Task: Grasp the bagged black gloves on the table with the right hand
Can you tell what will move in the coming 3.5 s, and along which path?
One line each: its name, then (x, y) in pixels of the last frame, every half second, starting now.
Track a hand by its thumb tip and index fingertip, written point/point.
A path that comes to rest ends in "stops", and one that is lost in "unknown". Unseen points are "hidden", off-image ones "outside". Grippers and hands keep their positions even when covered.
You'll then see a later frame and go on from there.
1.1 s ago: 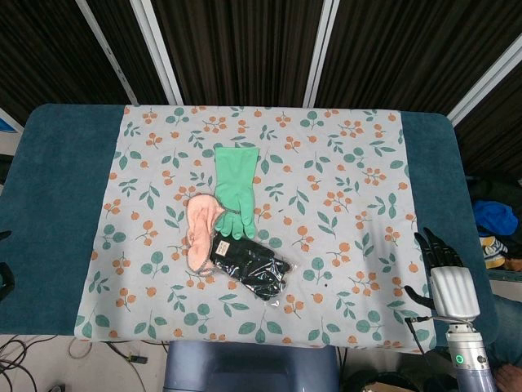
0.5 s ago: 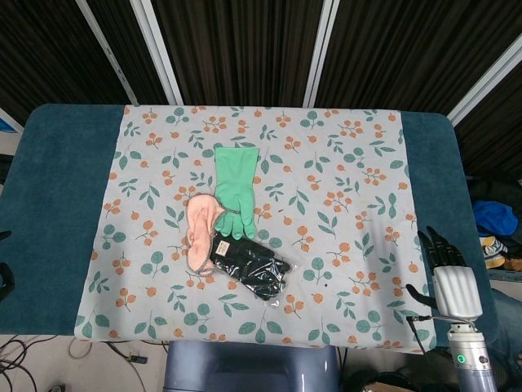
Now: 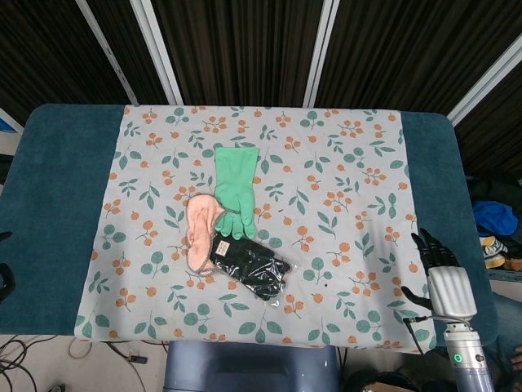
bagged black gloves: (251, 266) (251, 266) (251, 266) (251, 266) (251, 266) (251, 267) (252, 270) (260, 260)
right robot hand: (402, 287)/(412, 234) (374, 292)/(376, 235) (326, 282)/(320, 226) (289, 289)/(279, 236) (267, 289)/(255, 237) (254, 294)/(243, 242) (253, 290)/(247, 255) (264, 278)/(260, 247)

